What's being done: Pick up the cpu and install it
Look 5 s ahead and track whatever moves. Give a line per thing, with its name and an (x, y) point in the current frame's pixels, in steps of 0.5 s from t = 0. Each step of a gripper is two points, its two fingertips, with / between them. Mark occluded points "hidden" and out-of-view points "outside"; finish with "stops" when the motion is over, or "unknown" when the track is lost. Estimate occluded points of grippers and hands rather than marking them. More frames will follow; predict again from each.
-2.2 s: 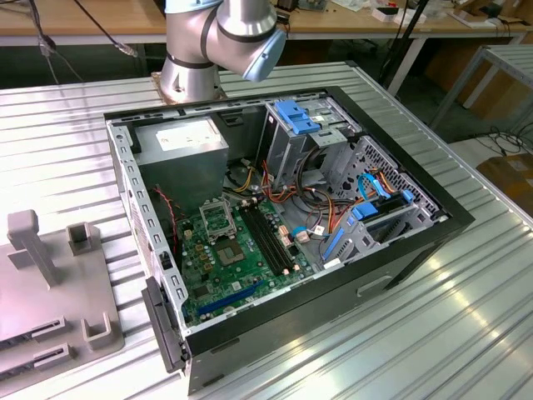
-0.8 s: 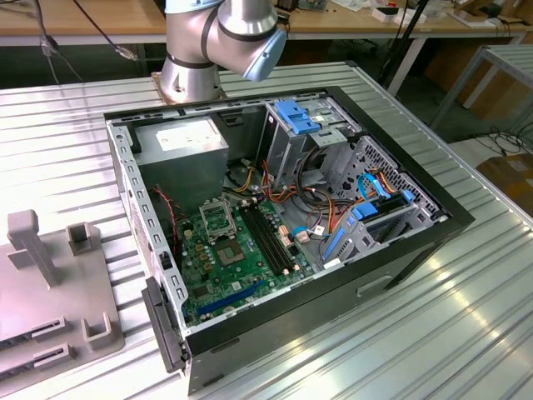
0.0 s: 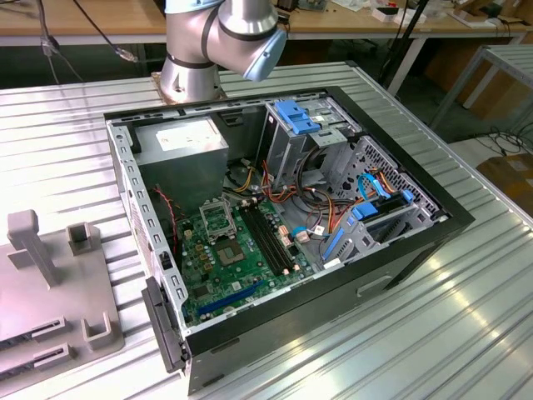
gripper: outside outside outside outside outside outside outside outside outside outside (1, 187)/outside

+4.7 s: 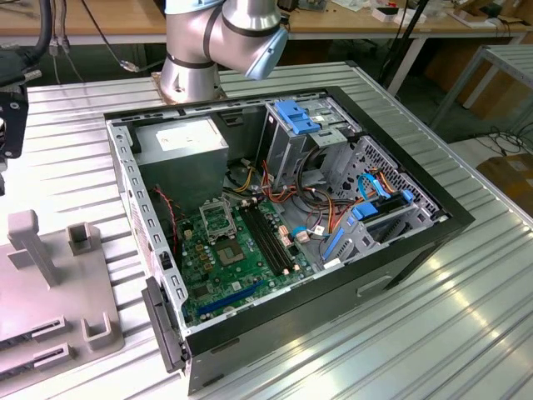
square silver CPU chip: hidden hidden hidden (0, 188) (2, 187) (6, 186) (9, 186) (13, 185) (20, 184) (27, 183) (34, 182)
gripper: outside (4, 187)/outside (10, 186)/outside (17, 184)/outside (22, 184)/outside (28, 183)/outside (32, 182)/outside (35, 181)/outside (43, 180)/outside (49, 180)/(2, 187) (54, 181)/(6, 189)

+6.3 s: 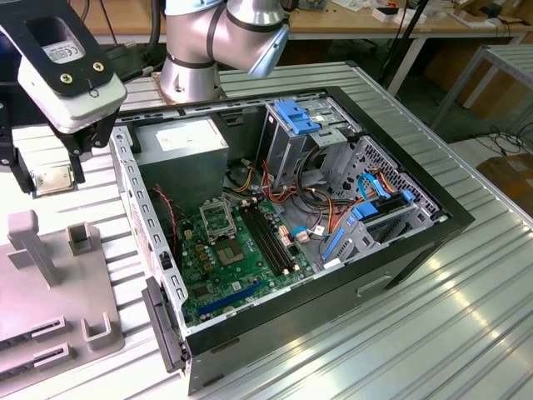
square silver CPU chip: (52, 180) (61, 178) (70, 177) (79, 175) (86, 174) (87, 175) (88, 175) (91, 175) (94, 174) (100, 173) (107, 171)
gripper: (76, 177)/(31, 184) (84, 175)/(40, 182) (91, 174)/(48, 181) (100, 172)/(58, 179) (106, 171)/(64, 178) (108, 171)/(66, 178) (108, 171)/(66, 178) (110, 171)/(69, 178) (115, 170)/(74, 177) (121, 169)/(80, 176) (127, 168)/(87, 175)

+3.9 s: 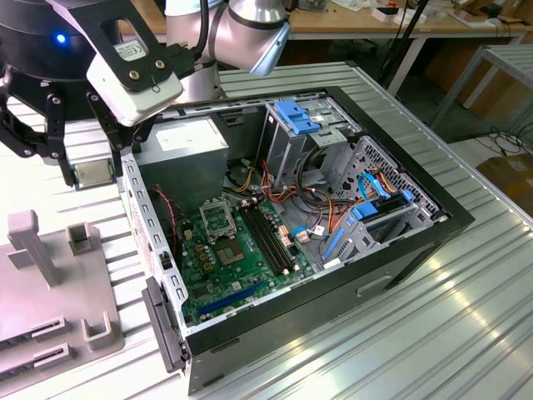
square silver CPU chip: (93, 174) (99, 173) (105, 172) (113, 170) (119, 169) (124, 168) (129, 167) (133, 166) (133, 166) (141, 165) (147, 164)
gripper: (114, 170)/(73, 177) (120, 169)/(79, 176) (126, 168)/(86, 175) (133, 167)/(93, 174) (141, 166)/(102, 172) (147, 164)/(109, 171) (150, 164)/(112, 170) (150, 164)/(113, 170) (151, 164)/(113, 170) (157, 163)/(120, 169) (164, 161)/(128, 167)

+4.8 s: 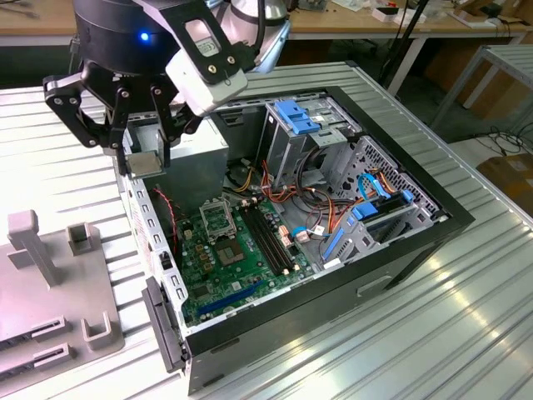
square silver CPU chip: (145, 164) (151, 163) (159, 162) (165, 160) (171, 159) (176, 158) (181, 157) (188, 156) (197, 154) (203, 153) (211, 152)
gripper: (161, 162)/(125, 168) (168, 161)/(132, 166) (174, 159)/(139, 165) (181, 158)/(146, 164) (186, 157)/(152, 163) (191, 156)/(157, 162) (197, 155)/(164, 161) (202, 154)/(169, 159) (210, 153)/(178, 158) (219, 151)/(187, 156) (224, 150)/(193, 155)

